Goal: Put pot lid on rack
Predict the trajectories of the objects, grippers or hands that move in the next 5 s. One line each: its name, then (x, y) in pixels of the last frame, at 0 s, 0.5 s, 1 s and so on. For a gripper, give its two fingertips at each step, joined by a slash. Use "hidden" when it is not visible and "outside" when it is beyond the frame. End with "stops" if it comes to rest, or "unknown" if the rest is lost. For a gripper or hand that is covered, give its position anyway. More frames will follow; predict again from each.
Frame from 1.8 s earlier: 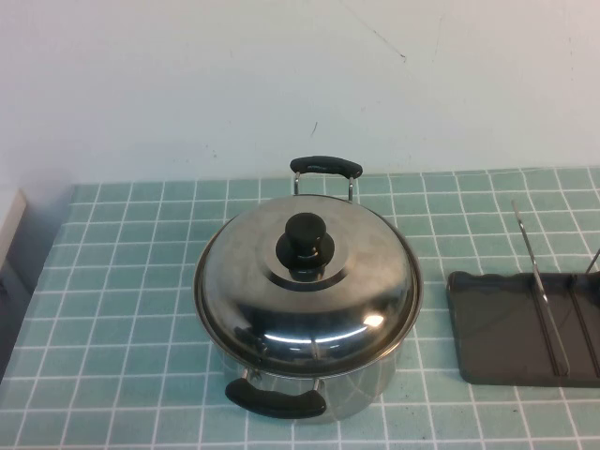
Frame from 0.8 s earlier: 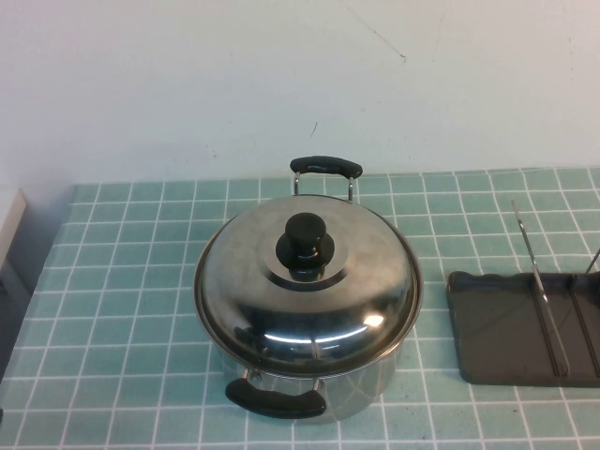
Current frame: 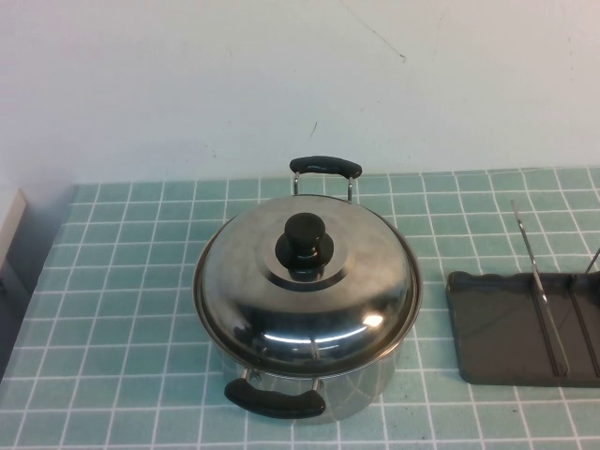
steel pot lid with black knob: (307, 281) (307, 281) (307, 281) (308, 281) (334, 241) (371, 247) (384, 265) (378, 252) (374, 238) (378, 246) (433, 213)
left gripper: outside outside (287, 195)/(345, 224) (298, 204)/(340, 229) (304, 158)/(337, 174) (332, 150)/(361, 164) (348, 164)/(375, 178) (338, 152)/(366, 164) (329, 141)/(357, 151) (335, 148)/(362, 159) (307, 146)/(329, 157)
right gripper: outside outside outside outside outside outside outside outside outside (523, 197)/(522, 227) (532, 185)/(531, 212)

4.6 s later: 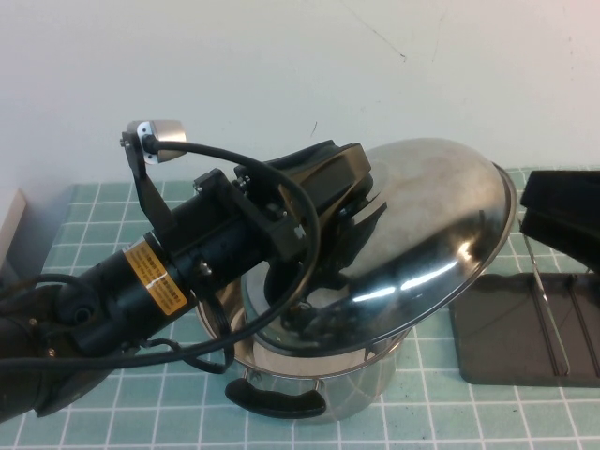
steel pot lid with black knob: (379, 247) (447, 204) (515, 161) (570, 137) (572, 190) (573, 243) (577, 258) stops
left gripper: (336, 149)/(363, 160) (300, 145)/(321, 157) (264, 140)/(278, 153) (237, 142)/(246, 155) (243, 168)/(250, 181) (250, 194)/(254, 207) (138, 180)/(142, 193) (53, 373)/(60, 386) (81, 427)/(91, 434) (95, 443)/(101, 445) (97, 448)/(102, 448)
right gripper: (523, 197)/(522, 227) (534, 182)/(534, 208) (545, 167)/(545, 189) (551, 162)/(552, 181) (539, 198)/(542, 214) (527, 234)/(533, 247) outside outside outside outside outside

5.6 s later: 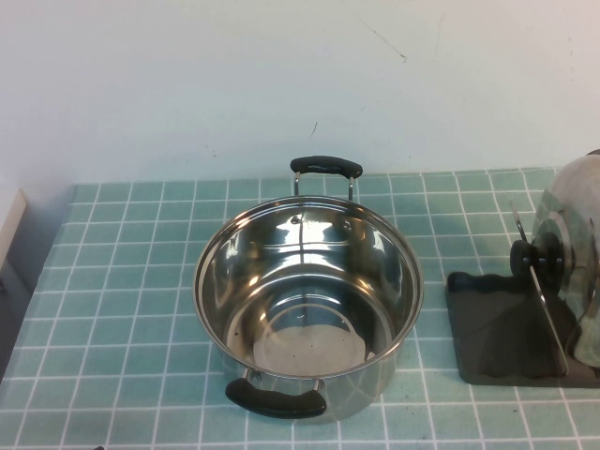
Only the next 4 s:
left gripper: (97, 448)/(102, 448) (97, 448)/(102, 448) (79, 436)/(85, 438) (47, 415)/(57, 420) (28, 403)/(40, 409) outside outside outside outside

